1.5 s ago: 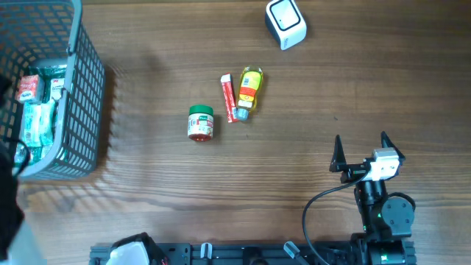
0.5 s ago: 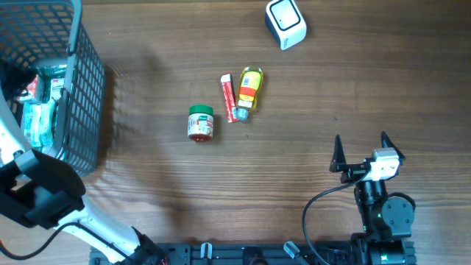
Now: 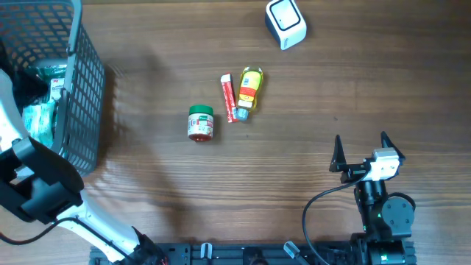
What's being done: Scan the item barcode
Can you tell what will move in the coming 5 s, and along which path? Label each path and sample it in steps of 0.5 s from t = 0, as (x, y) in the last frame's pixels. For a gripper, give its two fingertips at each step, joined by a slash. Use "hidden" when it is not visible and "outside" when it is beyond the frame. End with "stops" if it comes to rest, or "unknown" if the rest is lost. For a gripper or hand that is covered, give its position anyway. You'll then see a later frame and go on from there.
small teal wipes packet: (38, 124) (38, 124) (38, 124) (38, 122) (37, 118) hidden hidden (274, 125) (282, 132) stops
robot's left gripper: (8, 120)/(38, 99) (27, 131)/(59, 113) (31, 131)/(56, 118) (42, 129)/(43, 129) (34, 112)/(34, 112) (23, 59)/(23, 59) (169, 80)/(169, 80) (255, 115)/(255, 115) (258, 128)/(279, 125) (248, 110)/(276, 107) (40, 57)/(73, 30)

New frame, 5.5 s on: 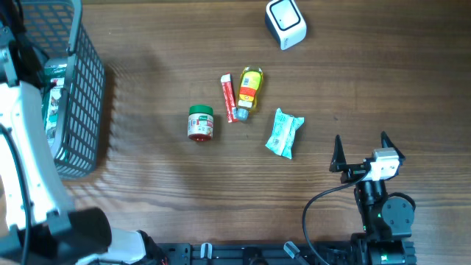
small red tissue pack: hidden (29, 89) hidden hidden hidden hidden hidden (109, 32) (159, 58) (173, 69) (163, 66)
robot's left gripper: outside/(18, 60) outside/(27, 72) (14, 94)/(38, 84) (24, 99)/(41, 93) (30, 95)/(32, 94) (41, 68)/(41, 68) outside (119, 50)/(119, 50) (164, 73)/(164, 73) (172, 83)/(172, 83) (173, 78)/(173, 78)

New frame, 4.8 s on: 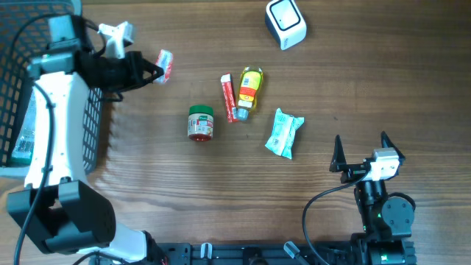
small red tissue pack: (163, 66) hidden hidden (230, 136) stops
robot's left gripper: (160, 74)/(160, 74) (184, 83)/(184, 83) (209, 105)/(209, 105) (225, 129)/(225, 129) (208, 130)/(244, 124) (118, 98)/(156, 73) (38, 87)/(76, 53) (9, 88)/(49, 60) (18, 91)/(58, 74) (35, 103)/(71, 92) (48, 110)/(79, 103)

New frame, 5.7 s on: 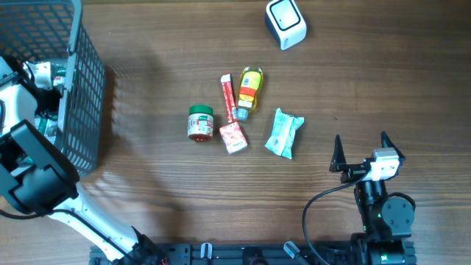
large flat green and white pouch: (46, 113) (48, 111) (49, 110) (48, 110) (44, 105) (40, 97) (21, 65) (64, 60) (151, 65) (152, 88) (153, 111)
robot's left gripper: (64, 104)/(64, 104) (36, 80)/(36, 80) (17, 90)/(53, 76) (43, 110)/(75, 97) (55, 106)/(60, 104) (56, 104)/(56, 104) outside (43, 27)/(43, 27) (145, 58)/(145, 58) (159, 87)/(159, 87) (138, 107)/(173, 98)

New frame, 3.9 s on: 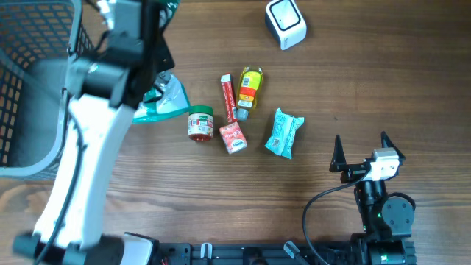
large flat green and white pouch: (151, 60) (152, 83) (153, 106) (153, 120) stops
robot's left gripper: (141, 52)/(142, 52) (156, 78)/(156, 78) (144, 103)/(168, 96) (87, 89)/(135, 72) (20, 183)/(76, 155) (24, 197)/(81, 170) (24, 197)/(81, 170) (56, 184)/(114, 174) (66, 186)/(123, 181) stops
robot's right gripper: (337, 137)/(379, 133) (337, 137)/(379, 133) (337, 137)/(379, 133) (337, 137)/(379, 133) (337, 137)/(379, 133) (337, 137)/(379, 133) (337, 137)/(379, 133) (337, 137)/(379, 133) (329, 138)/(344, 140) (301, 146)/(316, 148) (293, 130)/(312, 139)

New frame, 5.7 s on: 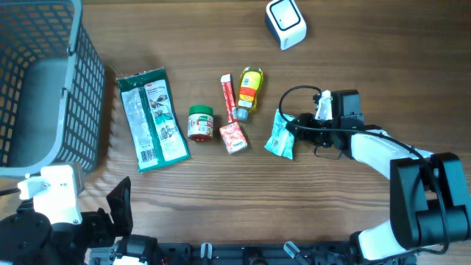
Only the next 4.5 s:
small teal wipes packet: (283, 134) (280, 123) (288, 93) (277, 94) (305, 57) (327, 7) (309, 9) (303, 6) (298, 6) (292, 8)
robot's right gripper: (288, 127)/(295, 130) (286, 114)/(286, 115) (299, 84)/(299, 84) (277, 86)/(278, 87) (317, 48)/(318, 49) outside (297, 5)/(298, 5) outside outside (276, 1)/(277, 1)

